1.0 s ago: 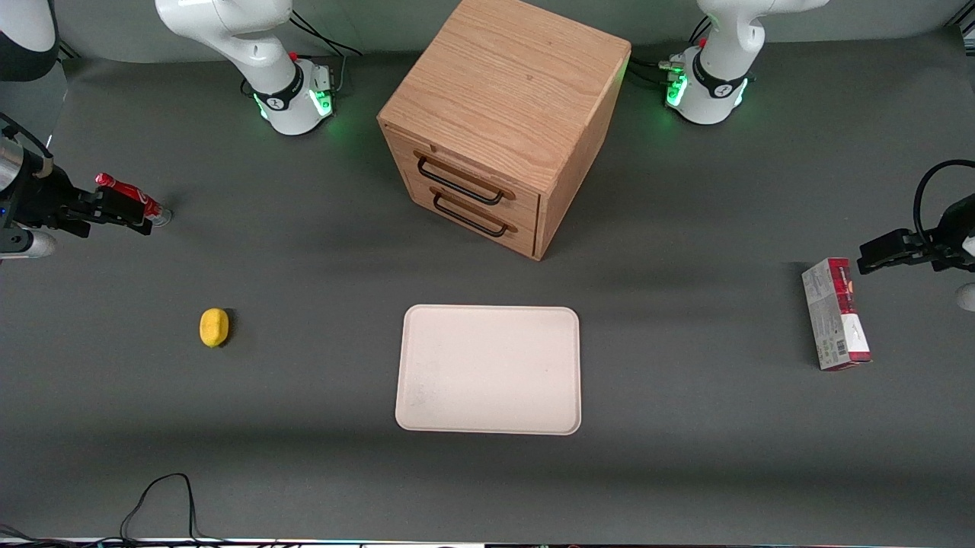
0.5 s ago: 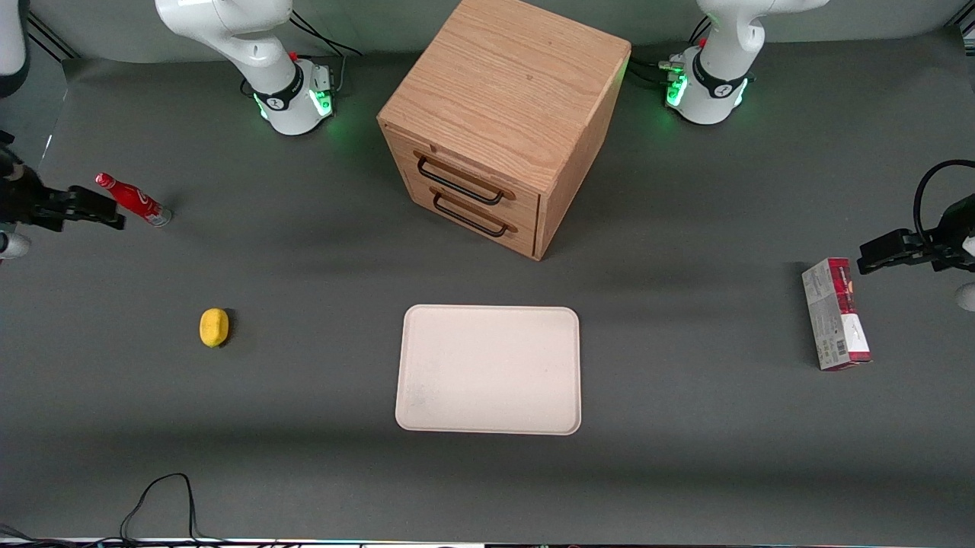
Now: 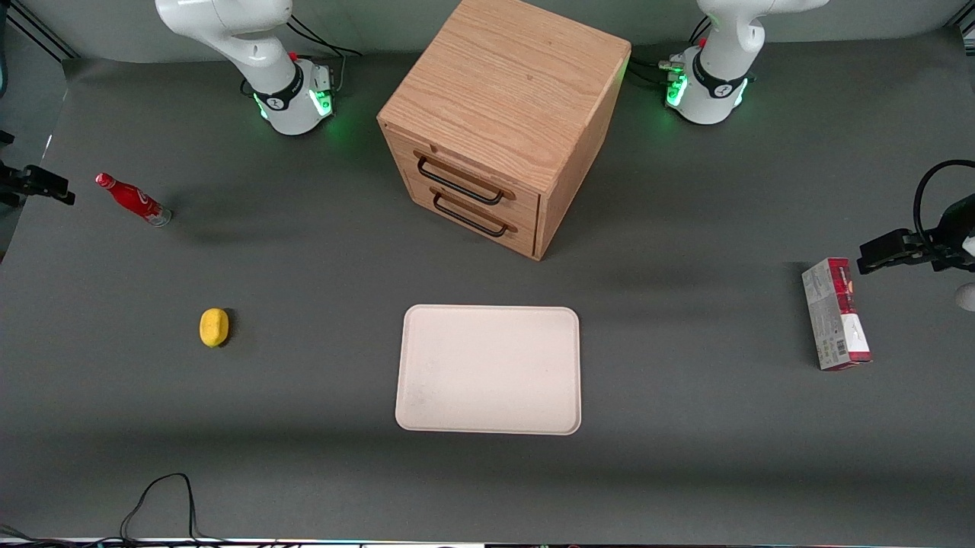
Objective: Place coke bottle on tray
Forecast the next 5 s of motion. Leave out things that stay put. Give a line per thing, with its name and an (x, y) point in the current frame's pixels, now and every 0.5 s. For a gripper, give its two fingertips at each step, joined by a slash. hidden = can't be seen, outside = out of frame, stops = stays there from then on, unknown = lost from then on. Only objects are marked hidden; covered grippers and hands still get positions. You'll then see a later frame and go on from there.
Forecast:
red coke bottle: (136, 201) (136, 201) (136, 201) (141, 199) (145, 198) (136, 225) (166, 270) (283, 320) (373, 365) (403, 394) (409, 400)
gripper: (21, 202)/(72, 201) (82, 194)/(120, 191) (90, 194)/(126, 191) (106, 193)/(125, 191) (115, 190)/(128, 189) (87, 206)/(102, 204) (120, 265)/(140, 261) (245, 320)/(263, 317) (357, 363)/(374, 360) (381, 395)/(397, 391) (386, 399)/(407, 394)

